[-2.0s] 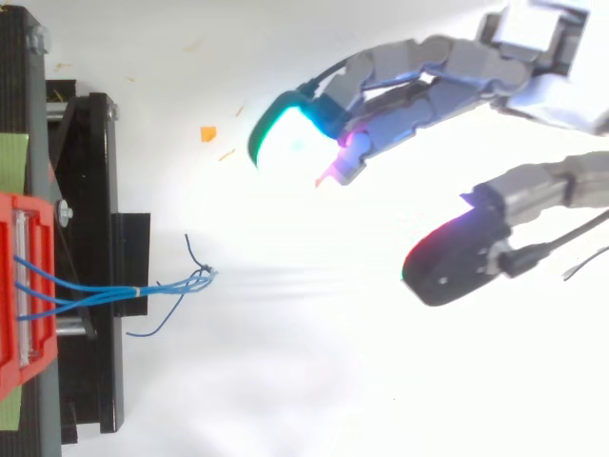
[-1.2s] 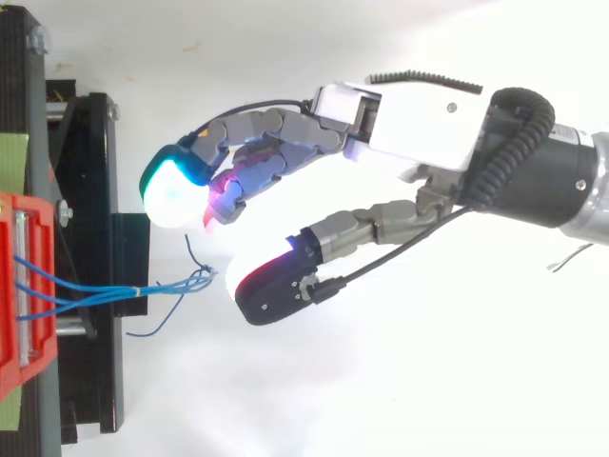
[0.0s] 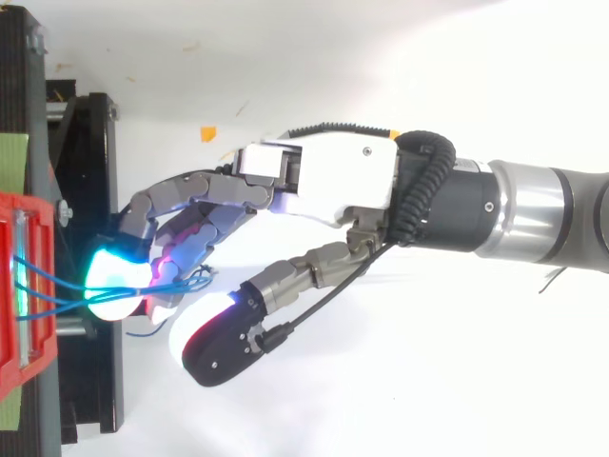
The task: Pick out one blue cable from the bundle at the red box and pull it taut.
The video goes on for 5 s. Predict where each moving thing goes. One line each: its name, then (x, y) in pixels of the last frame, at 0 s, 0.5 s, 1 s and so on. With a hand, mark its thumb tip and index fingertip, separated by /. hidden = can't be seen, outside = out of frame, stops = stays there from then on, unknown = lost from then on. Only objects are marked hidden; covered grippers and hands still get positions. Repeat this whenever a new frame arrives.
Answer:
blue cable: (128, 288) (128, 289) (132, 292) (137, 299) (141, 314) (138, 322) (140, 333) (141, 349) (146, 352) (154, 346) (159, 347)
blue cable: (133, 295) (134, 296) (139, 298) (143, 304) (145, 318) (142, 326) (143, 337) (143, 352) (148, 354) (156, 348) (161, 349)
blue cable: (122, 296) (123, 297) (127, 299) (131, 305) (134, 319) (132, 327) (133, 338) (135, 352) (139, 354) (146, 349) (150, 350)
robot hand: (179, 359)/(110, 314) (173, 331)/(130, 305) (171, 329)/(137, 307) (174, 341)/(140, 315) (178, 360)/(140, 332) (168, 353)/(136, 340) (174, 367)/(129, 354) (172, 376)/(125, 370) (182, 377)/(133, 371) (199, 375)/(150, 361) (201, 377)/(154, 368)

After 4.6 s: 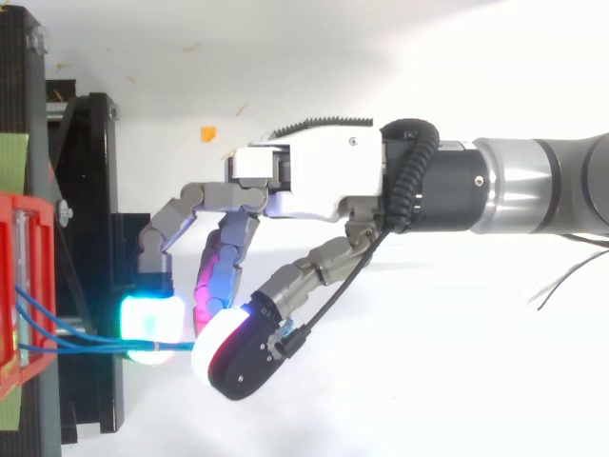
blue cable: (156, 345) (159, 347) (163, 350) (166, 351) (167, 338) (173, 306) (174, 294) (178, 284) (176, 283) (180, 280) (186, 276)
blue cable: (158, 347) (161, 349) (165, 352) (167, 353) (170, 340) (178, 309) (177, 297) (179, 288) (179, 288) (181, 284) (183, 281)
blue cable: (147, 348) (151, 350) (154, 352) (156, 352) (158, 339) (164, 308) (166, 299) (169, 290) (167, 290) (169, 286) (172, 282)
robot hand: (203, 374)/(153, 359) (200, 378)/(154, 371) (198, 382)/(155, 383) (199, 386)/(156, 391) (212, 379)/(163, 382) (213, 337)/(174, 351) (225, 338)/(180, 337) (232, 329)/(185, 328) (221, 311)/(183, 324) (226, 320)/(192, 319) (238, 331)/(201, 317)

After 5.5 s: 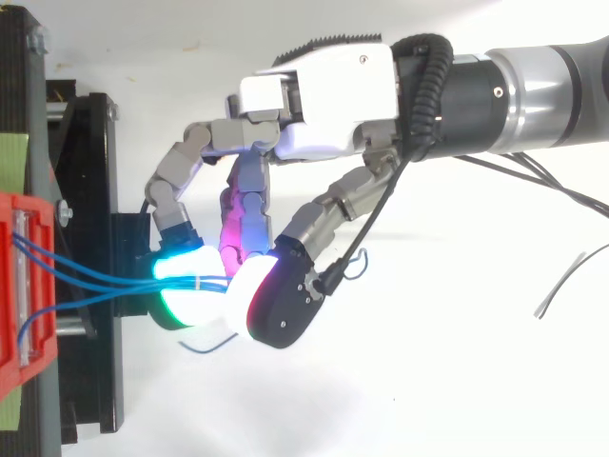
blue cable: (188, 278) (181, 282) (181, 281) (177, 277) (173, 272) (173, 266) (173, 264) stops
blue cable: (181, 287) (176, 289) (176, 289) (171, 289) (164, 293) (154, 307) (148, 315) (151, 316) (154, 315) (152, 318) (147, 324)
blue cable: (171, 287) (167, 289) (168, 289) (163, 298) (155, 308) (148, 314) (144, 315) (145, 314) (146, 314) (141, 313) (132, 312)
robot hand: (238, 328)/(195, 319) (218, 308)/(187, 321) (228, 319)/(193, 316) (227, 304)/(200, 311) (228, 292)/(208, 306) (245, 315)/(218, 303) (259, 324)/(216, 303) (241, 298)/(203, 305) (223, 276)/(199, 304) (218, 274)/(196, 303) (211, 278)/(194, 302)

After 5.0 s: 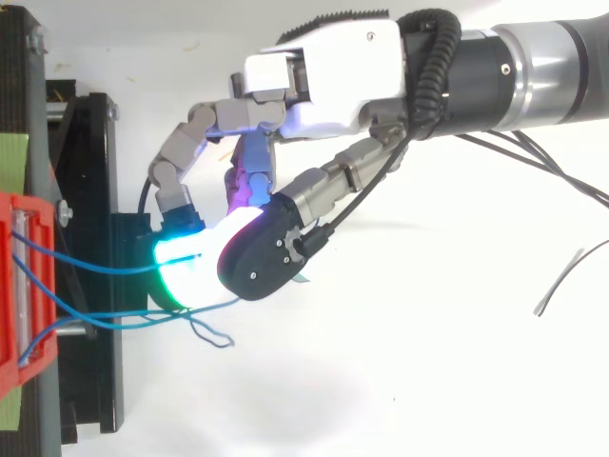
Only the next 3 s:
blue cable: (168, 264) (168, 259) (179, 256) (189, 253) (195, 265) (198, 275) (199, 275)
blue cable: (147, 324) (147, 322) (117, 379) (110, 391) (109, 403) (105, 412) (105, 412)
blue cable: (132, 312) (132, 309) (142, 297) (143, 290) stops
robot hand: (211, 278)/(194, 302) (212, 274)/(195, 298) (225, 268)/(215, 288) (239, 259)/(234, 277) (259, 264)/(249, 277) (272, 270)/(258, 280) (274, 271)/(258, 281)

